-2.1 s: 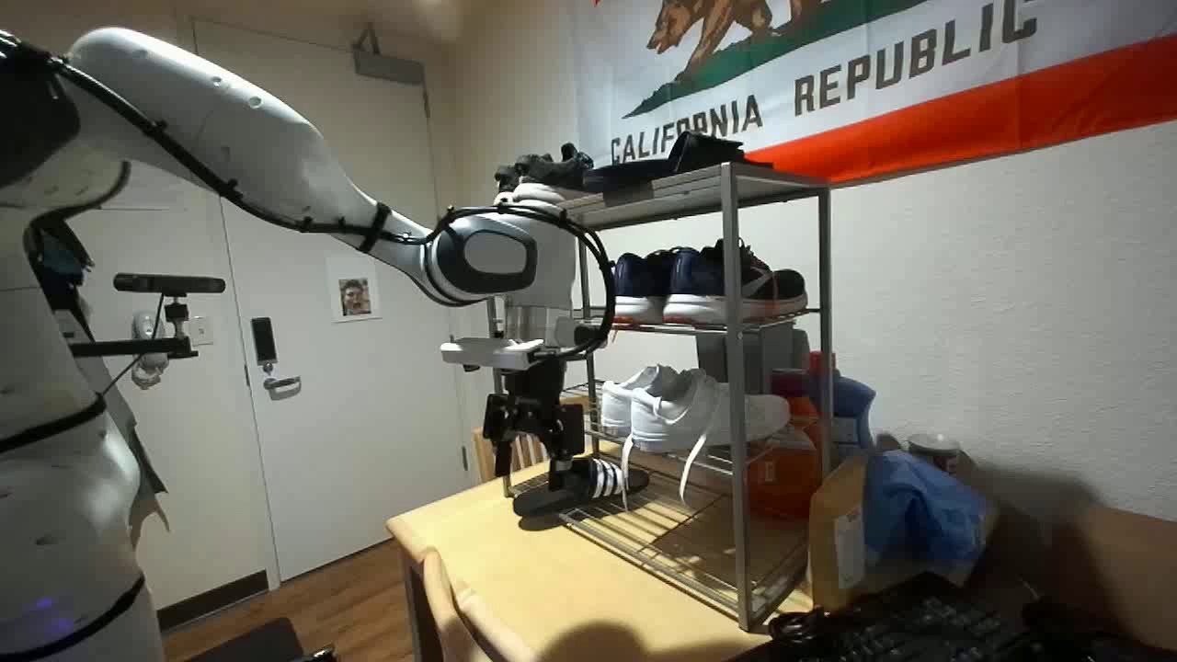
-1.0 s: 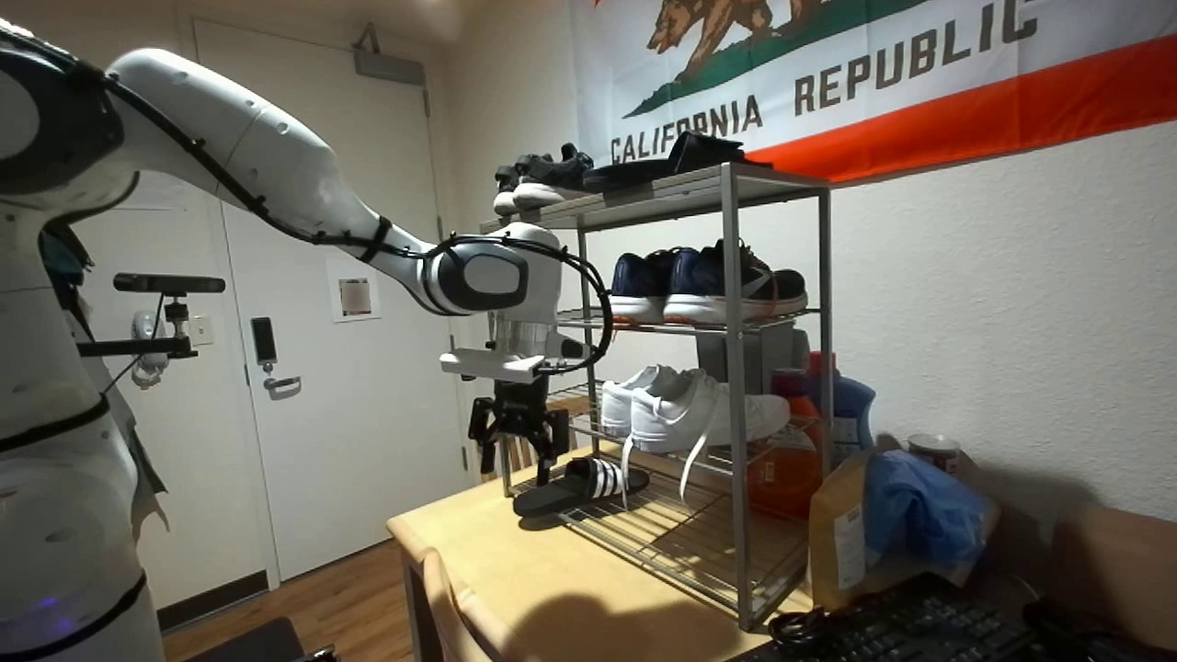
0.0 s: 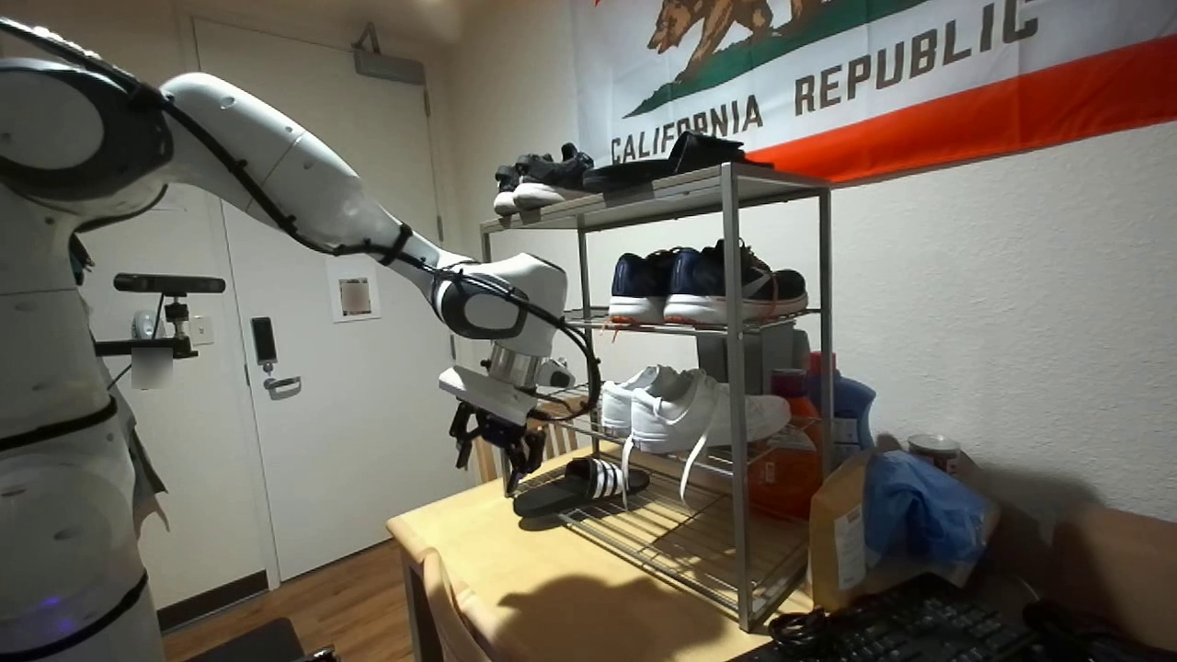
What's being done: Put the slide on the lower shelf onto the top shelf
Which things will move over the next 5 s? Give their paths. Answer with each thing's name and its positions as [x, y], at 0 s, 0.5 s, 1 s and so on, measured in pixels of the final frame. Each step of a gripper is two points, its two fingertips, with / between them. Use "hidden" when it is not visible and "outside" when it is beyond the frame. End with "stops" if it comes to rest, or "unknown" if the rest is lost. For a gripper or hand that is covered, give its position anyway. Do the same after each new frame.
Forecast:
gripper: [512, 490]/[465, 468] [512, 513]/[477, 483] [547, 531]/[512, 508] [543, 537]/[508, 514] [518, 521]/[484, 497] [527, 540]/[495, 511] [537, 539]/[506, 511] [535, 534]/[505, 506] [532, 527]/[504, 499] [535, 533]/[510, 505] [532, 523]/[522, 510]

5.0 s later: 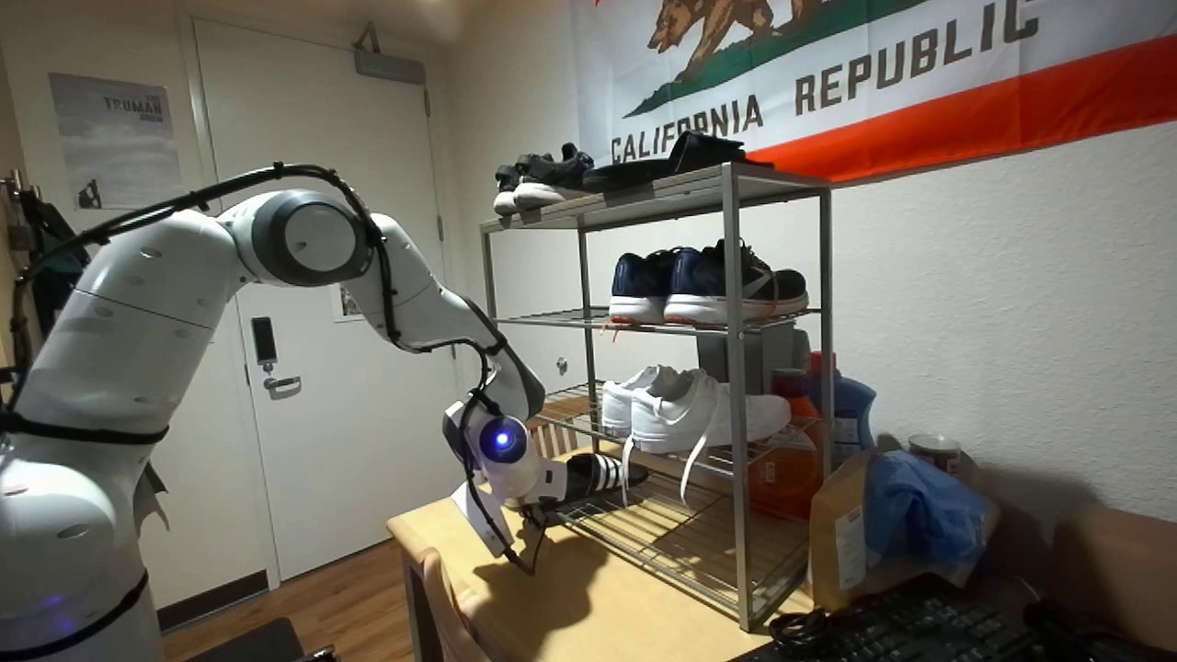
black slide sandal with white stripes: [581, 482] [562, 478] [543, 474] [525, 473] [512, 485] [503, 494] [493, 498] [483, 496] [471, 496] [466, 494] [462, 493]
gripper: [532, 523]/[522, 510] [526, 514]/[520, 508] [497, 518]/[490, 512] [482, 512]/[474, 507] [482, 524]/[475, 520] [464, 542]/[457, 537] [451, 542]/[444, 538] [439, 532]/[431, 528] [432, 513]/[424, 510] [430, 502]/[422, 499] [426, 497]/[418, 494]

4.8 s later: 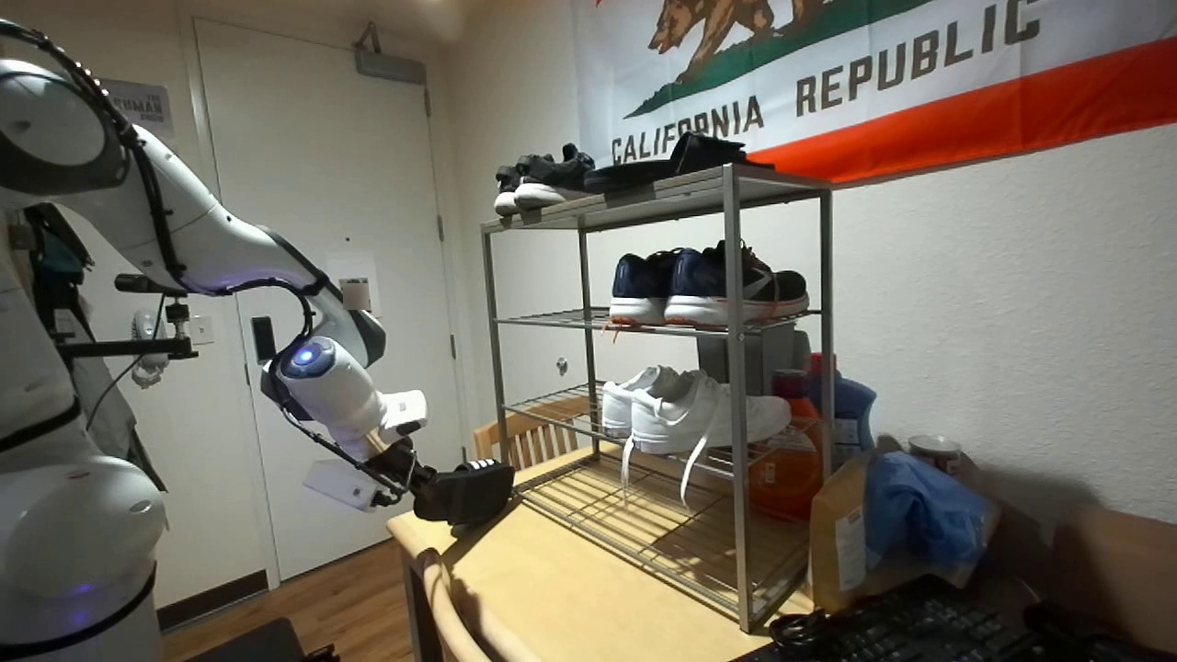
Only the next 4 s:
black slide sandal with white stripes: [463, 493] [459, 493] [456, 489] [446, 483] [430, 475] [415, 471] [401, 471] [409, 544] hidden
gripper: [429, 497]/[421, 494] [420, 496]/[411, 493] [411, 491]/[402, 489] [412, 470]/[403, 468] [411, 447]/[401, 445] [413, 432]/[403, 431] [411, 408]/[400, 407] [410, 388]/[400, 387] [423, 369]/[412, 368]

